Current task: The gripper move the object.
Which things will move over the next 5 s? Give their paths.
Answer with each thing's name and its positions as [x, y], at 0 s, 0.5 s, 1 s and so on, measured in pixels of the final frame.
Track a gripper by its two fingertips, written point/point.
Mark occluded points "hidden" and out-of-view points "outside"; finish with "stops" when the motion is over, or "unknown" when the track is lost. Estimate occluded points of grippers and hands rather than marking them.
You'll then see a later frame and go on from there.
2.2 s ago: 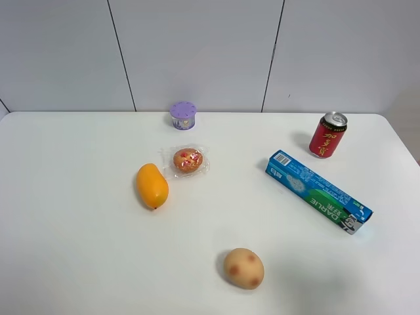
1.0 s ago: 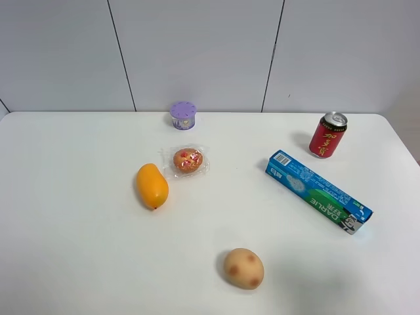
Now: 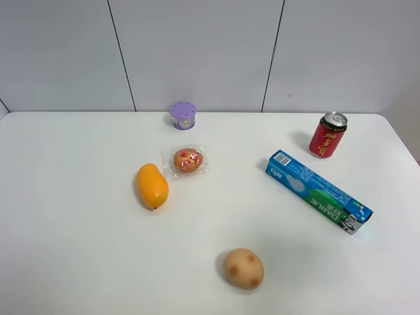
tan potato with brown spots: [243, 268] [243, 268] [243, 268] [243, 268] [243, 268] [243, 268] [243, 268] [243, 268] [244, 269] [244, 265] [246, 234]
black robot gripper: outside outside [386, 211]/[395, 207] [315, 250]/[324, 242] [272, 278]/[292, 255] [239, 297]/[276, 254] [231, 299]/[284, 241] [229, 297]/[281, 244] [233, 296]/[270, 252] [244, 285]/[264, 254] [251, 251]/[262, 226]

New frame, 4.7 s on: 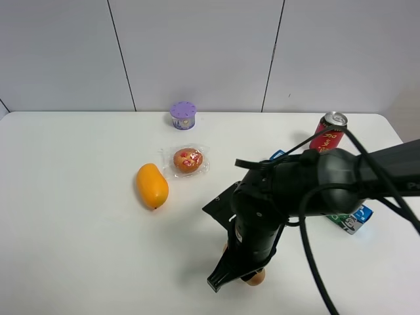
tan potato with brown spots: [244, 262] [247, 218] [259, 138] [248, 115] [244, 126] [240, 131] [238, 127] stops
black robot gripper: [248, 279]/[262, 253] [252, 235]/[262, 211] [256, 145]/[273, 131] [243, 120]/[259, 113] [240, 130]/[255, 124] [235, 137]/[254, 129] [227, 137]/[261, 129] [240, 114]/[278, 106] [254, 87]/[300, 77] [318, 84]/[374, 76] outside

